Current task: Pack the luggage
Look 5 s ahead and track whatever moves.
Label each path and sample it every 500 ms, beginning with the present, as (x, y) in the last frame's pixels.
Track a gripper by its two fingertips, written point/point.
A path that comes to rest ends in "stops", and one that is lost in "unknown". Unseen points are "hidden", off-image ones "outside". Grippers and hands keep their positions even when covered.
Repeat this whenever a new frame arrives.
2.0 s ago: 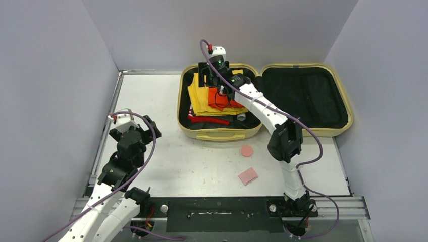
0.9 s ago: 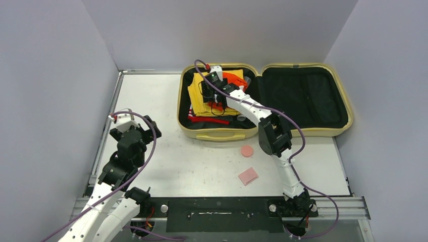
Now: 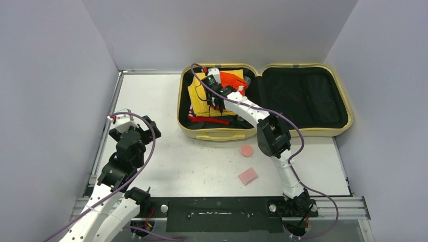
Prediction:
folded orange garment: (226, 90) (224, 93) (222, 96) (221, 96) stops
robot's left gripper: (134, 130)/(154, 122) (134, 130)/(154, 122) (134, 130)/(154, 122) (135, 130)/(155, 122) (144, 127)/(164, 121) (181, 111)/(198, 107) (192, 108)/(205, 105) (201, 107)/(205, 106) stops
robot's right gripper: (211, 99)/(214, 98) (208, 100)/(209, 100) (200, 100)/(201, 100) (196, 96)/(209, 95) (238, 70)/(249, 74) (233, 80)/(242, 85) (232, 88)/(240, 92) (235, 89)/(235, 89) (229, 81)/(230, 81) (229, 83)/(237, 85) (235, 85)/(235, 85)

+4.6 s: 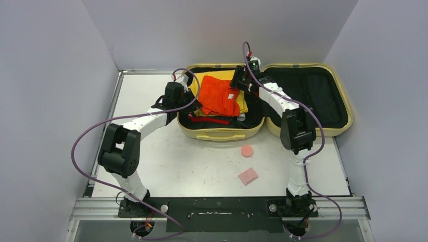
robot's left gripper: (202, 105)/(202, 105) (202, 105)/(202, 105) (201, 107)/(201, 107) (188, 104)/(200, 99) (205, 88)/(206, 88) (205, 110)/(205, 110) (192, 96)/(200, 93) (151, 106)/(167, 100) (154, 120)/(171, 116) stops
robot's right gripper: (230, 83)/(238, 86) (234, 82)/(234, 82) (231, 77)/(231, 77) (230, 74)/(243, 79) (220, 87)/(222, 87) (234, 109)/(236, 110) (222, 100)/(236, 100) (238, 148)/(256, 147) (242, 148)/(260, 150) (247, 144)/(264, 146) (241, 148)/(257, 148)

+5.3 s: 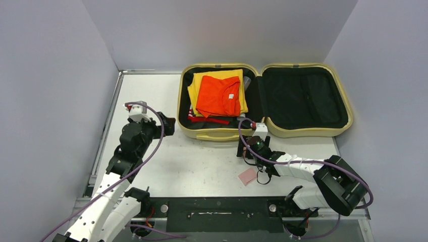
round pink compact: (247, 151) hidden hidden hidden (245, 117) hidden (242, 122) stops
square pink case: (248, 176) (248, 176) (248, 176) (248, 176) (248, 176) (248, 176) (247, 176) (245, 176) (242, 175) (232, 171) (223, 167)
robot's left gripper: (156, 121)/(174, 118) (157, 121)/(175, 119) (157, 122)/(175, 120) (157, 122)/(175, 120) (157, 123)/(175, 121) (157, 124)/(175, 121) (158, 124)/(176, 122) (160, 125)/(179, 123) stops
robot's right gripper: (238, 148)/(254, 148) (236, 151)/(249, 151) (232, 161)/(242, 159) (241, 116)/(251, 117) (241, 115)/(251, 116) (233, 121)/(251, 121) (235, 176)/(254, 169) (237, 182)/(256, 176) (234, 180)/(251, 175) (217, 171)/(234, 167) (214, 167)/(231, 159)

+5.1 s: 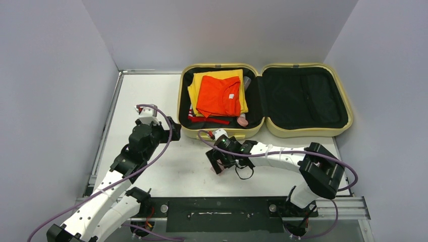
pale yellow suitcase: (265, 102) (265, 102) (265, 102) (265, 102) (265, 102) (265, 102) (265, 102) (265, 102) (265, 98) (264, 94) (253, 82)
round pink compact: (242, 122) (242, 122) (242, 122) hidden hidden (242, 122) (242, 122) (242, 122) (241, 122) (239, 122) (234, 125)
square pink case: (220, 166) (219, 169) (223, 168) (227, 119) (214, 123) (213, 124) (213, 124) (213, 124) (211, 124) (210, 124) (204, 125)
robot's left gripper: (161, 126)/(180, 124) (160, 125)/(179, 124) (159, 125)/(177, 123) (149, 124)/(168, 120) (150, 124)/(169, 120) (152, 124)/(171, 121) (155, 125)/(174, 122) (157, 125)/(176, 123) stops
robot's right gripper: (215, 168)/(230, 158) (211, 173)/(223, 160) (214, 171)/(225, 163) (214, 115)/(228, 115) (206, 121)/(219, 123) (230, 97)/(247, 104) (295, 105)/(306, 122) (306, 118)/(312, 135) (310, 130)/(310, 130) (310, 112)/(311, 113) (288, 100)/(291, 101)

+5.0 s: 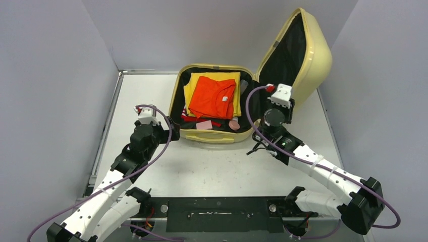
pale yellow suitcase: (253, 82) (238, 82) (241, 87) (257, 103) (259, 107) (258, 107) (258, 107) (258, 107) (260, 110) (262, 106) (256, 89)
square pink case: (204, 125) (203, 126) (204, 126) (204, 126) (205, 126) (205, 126) (205, 126) (206, 127) (207, 134) (210, 135) (212, 134)
robot's left gripper: (160, 127)/(179, 125) (173, 101)/(189, 96) (216, 48)/(211, 39) (233, 46)/(227, 38) (206, 59)/(205, 51) (163, 89)/(180, 84) (162, 105)/(178, 103) (173, 119)/(173, 119) (173, 129)/(174, 129) (178, 132)/(178, 132) (180, 132)/(180, 132)
robot's right gripper: (287, 100)/(291, 101) (266, 101)/(271, 102) (259, 101)/(265, 101) (249, 103)/(249, 103) (257, 88)/(264, 87) (292, 100)/(306, 116) (303, 122)/(311, 142) (307, 132)/(313, 152) (310, 137)/(313, 150) (315, 133)/(315, 134) (303, 100)/(305, 101)

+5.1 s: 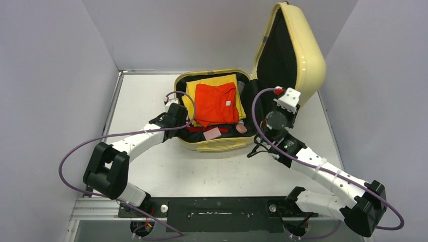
pale yellow suitcase: (253, 84) (241, 90) (233, 95) (228, 101) (225, 105) (223, 105) (207, 107) (199, 107) (193, 107) (193, 107) (200, 108)
square pink case: (212, 134) (219, 133) (222, 134) hidden hidden hidden hidden hidden hidden hidden hidden
robot's left gripper: (180, 132)/(180, 132) (186, 132)/(188, 132) (183, 134)/(194, 129) (174, 139)/(186, 133) (158, 128)/(173, 120) (159, 120)/(170, 110) (154, 122)/(166, 113) (140, 125)/(153, 114) (146, 129)/(158, 116) (146, 137)/(157, 123) (151, 141)/(163, 129)
robot's right gripper: (292, 104)/(295, 106) (259, 109)/(263, 109) (246, 119)/(250, 118) (210, 143)/(223, 129) (243, 82)/(265, 81) (274, 101)/(286, 113) (247, 113)/(260, 122) (258, 117)/(272, 127) (260, 71)/(270, 83) (240, 61)/(249, 71) (239, 71)/(244, 79)

